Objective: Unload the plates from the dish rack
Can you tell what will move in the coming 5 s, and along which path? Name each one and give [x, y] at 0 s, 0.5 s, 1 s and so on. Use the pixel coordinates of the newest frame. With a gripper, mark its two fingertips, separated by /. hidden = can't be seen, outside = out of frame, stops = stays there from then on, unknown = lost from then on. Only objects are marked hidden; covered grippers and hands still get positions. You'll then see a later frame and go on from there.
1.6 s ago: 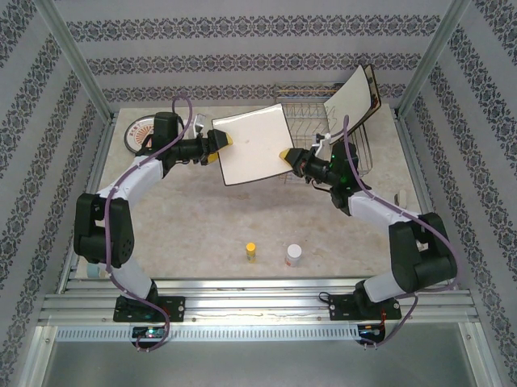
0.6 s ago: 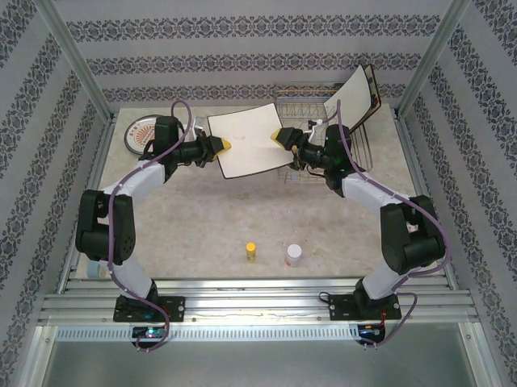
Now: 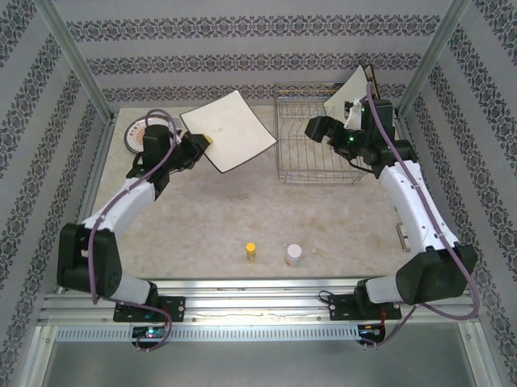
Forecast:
white square plate: [229, 131] [212, 142] [203, 149] [207, 143] stops
robot's left gripper: [209, 142]/[210, 140] [191, 160]/[192, 159] [196, 166]/[196, 165] [203, 157]/[204, 155] [207, 155]/[207, 153] [207, 160]/[209, 150] [209, 159]/[212, 137] [209, 167]/[215, 143] [199, 171]/[213, 149] [186, 137]/[216, 138] [169, 147]/[198, 148]
robot's right gripper: [308, 129]/[328, 142] [323, 152]/[353, 158] [311, 157]/[342, 158] [314, 150]/[346, 153] [311, 146]/[343, 148] [312, 145]/[344, 148] [313, 147]/[345, 150] [315, 142]/[347, 147] [323, 145]/[354, 152] [348, 106]/[381, 110] [349, 104]/[379, 107]

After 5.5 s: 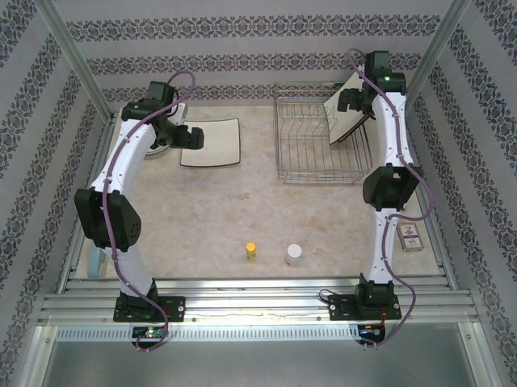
white square plate: [347, 105] [347, 104] [344, 102] [345, 103] [352, 93] [340, 90] [304, 110] [280, 123] [268, 126] [257, 128] [251, 128]
robot's left gripper: [168, 143]/[197, 144] [168, 140]/[196, 142] [167, 138]/[196, 140] [167, 141]/[196, 143] [168, 147]/[196, 149] [168, 149]/[196, 151] [170, 153]/[198, 155] [171, 148]/[199, 150] [197, 148]/[217, 141] [212, 135]/[222, 122] [217, 137]/[222, 129]
robot's right gripper: [346, 107]/[373, 111] [351, 104]/[365, 107] [357, 103]/[359, 103] [356, 102]/[358, 103] [367, 95]/[368, 96] [371, 86]/[373, 87] [328, 122]/[329, 123] [311, 145]/[311, 146] [306, 141]/[306, 142] [290, 143]/[290, 144] [275, 139]/[276, 140]

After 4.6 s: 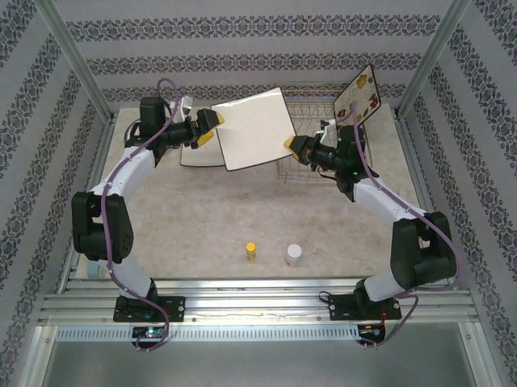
white square plate: [254, 129] [250, 128] [245, 127] [240, 127] [208, 118] [202, 125] [204, 131] [204, 132] [208, 134] stops
robot's left gripper: [212, 133]/[222, 121] [218, 137]/[222, 130] [218, 133]/[218, 132] [216, 134]/[216, 134] [193, 129]/[193, 128] [190, 140]/[190, 139] [203, 150]/[203, 149] [201, 149]/[202, 148] [205, 150]/[206, 149] [206, 152]/[206, 151] [209, 157]/[209, 153]
robot's right gripper: [285, 143]/[285, 144] [274, 137]/[275, 138] [270, 136]/[271, 137] [267, 119]/[278, 135] [312, 125]/[338, 135] [338, 135]/[370, 138] [340, 141]/[372, 142] [341, 141]/[372, 143] [340, 142]/[371, 144] [339, 144]/[370, 145] [337, 148]/[367, 150]

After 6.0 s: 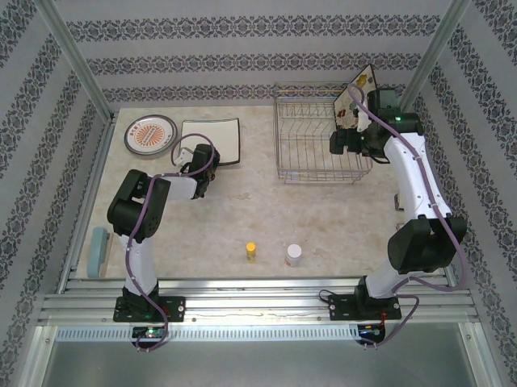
floral square plate: [356, 103] [356, 103] [356, 103] [356, 103] [356, 103] [356, 103] [355, 101] [354, 101] [355, 102] [365, 81] [317, 104]
robot's left gripper: [207, 164]/[211, 154] [204, 168]/[216, 150] [190, 141]/[215, 129] [176, 132]/[206, 133] [176, 136]/[204, 139] [178, 138]/[206, 140] [177, 135]/[206, 137] [178, 135]/[206, 138] [174, 133]/[203, 136] [175, 135]/[203, 137] [175, 140]/[204, 142]
robot's right gripper: [337, 148]/[367, 150] [338, 145]/[367, 149] [352, 126]/[383, 133] [366, 95]/[395, 102] [360, 100]/[385, 106] [361, 101]/[375, 104] [370, 99]/[373, 100] [367, 98]/[369, 98] [368, 96]/[370, 96] [383, 78]/[385, 78] [329, 116]/[330, 117]

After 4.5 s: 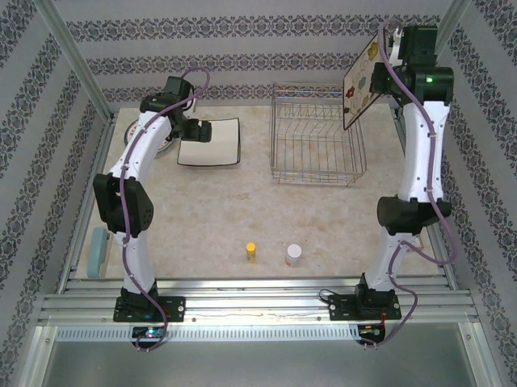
floral square plate: [365, 81] [317, 104] [270, 127] [259, 124] [250, 123] [247, 127] [218, 131] [204, 132] [204, 133] [205, 137] [207, 140]
robot's left gripper: [175, 135]/[203, 137] [175, 140]/[204, 142] [187, 136]/[214, 136] [217, 135]/[230, 123] [226, 126]/[228, 123] [224, 129]/[224, 128] [202, 138]/[202, 137] [195, 145]/[195, 143] [191, 147]/[191, 146] [198, 154]/[198, 153] [200, 155]/[201, 153]
robot's right gripper: [383, 78]/[385, 78] [328, 116]/[329, 117] [301, 135]/[301, 136] [287, 137]/[287, 137] [282, 128]/[283, 129] [277, 116]/[283, 130] [318, 118]/[343, 129] [333, 140]/[363, 147] [333, 145]/[364, 150] [334, 147]/[364, 152] [333, 149]/[363, 154]

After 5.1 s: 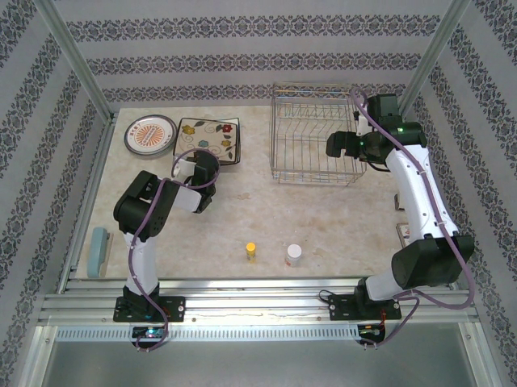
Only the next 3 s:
robot's left gripper: [200, 155]/[201, 151] [201, 159]/[203, 144] [206, 165]/[213, 145] [202, 169]/[217, 147] [164, 153]/[195, 145] [134, 191]/[162, 184] [148, 186]/[175, 183]
robot's right gripper: [333, 149]/[363, 154] [333, 149]/[363, 154] [331, 151]/[360, 156] [333, 150]/[361, 157] [327, 185]/[356, 182] [330, 182]/[357, 182] [336, 176]/[364, 177]

